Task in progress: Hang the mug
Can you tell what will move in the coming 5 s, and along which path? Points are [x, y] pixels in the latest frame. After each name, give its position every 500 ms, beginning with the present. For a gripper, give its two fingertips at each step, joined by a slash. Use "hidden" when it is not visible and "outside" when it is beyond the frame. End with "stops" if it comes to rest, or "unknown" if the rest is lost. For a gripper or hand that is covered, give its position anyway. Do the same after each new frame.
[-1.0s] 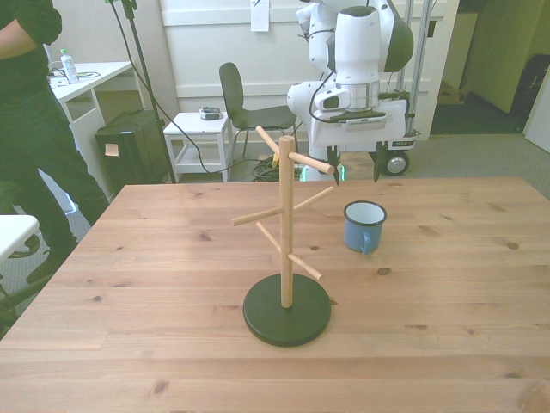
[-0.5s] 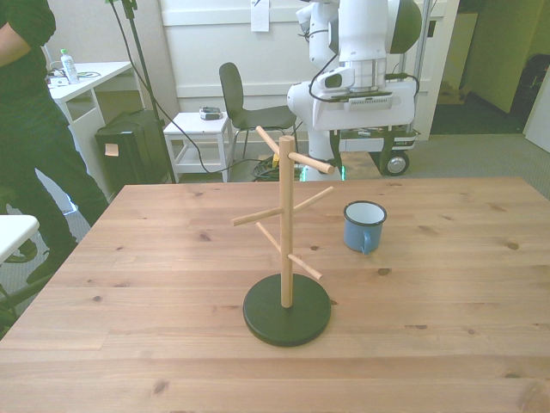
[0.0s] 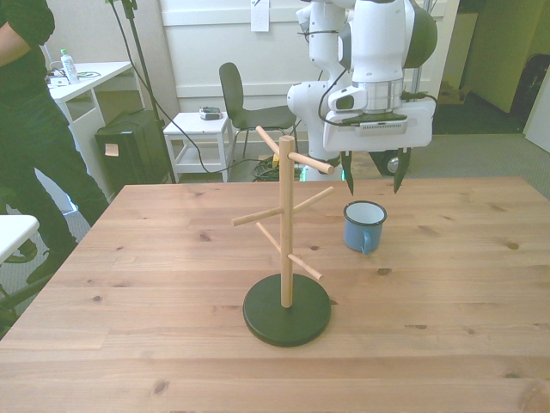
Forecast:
blue mug: [364, 226] [364, 226] [364, 226] [364, 226] [362, 225] [358, 222] [349, 214] [322, 188] [313, 171] [309, 167] [324, 164]
robot gripper: [352, 195]/[395, 194] [371, 219]/[414, 219] [371, 223]/[411, 224] [370, 227]/[405, 229] [371, 227]/[391, 228] [372, 224]/[383, 225] [367, 216]/[371, 217] [339, 188]/[344, 189] [330, 170]/[335, 171] [327, 167]/[333, 168] [344, 166]/[350, 167]

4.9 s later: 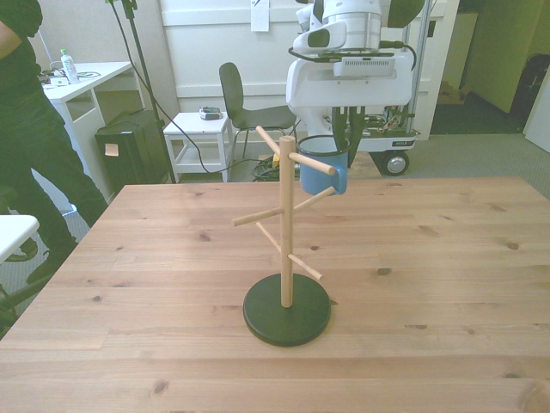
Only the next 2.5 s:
blue mug: [323, 164] [326, 163] [318, 172] [310, 181] [310, 199] [311, 220]
robot gripper: [344, 166]/[350, 168] [345, 163]/[352, 166] [337, 172]/[343, 174] [328, 181]/[334, 182] [324, 188]/[332, 189] [321, 194]/[331, 195]

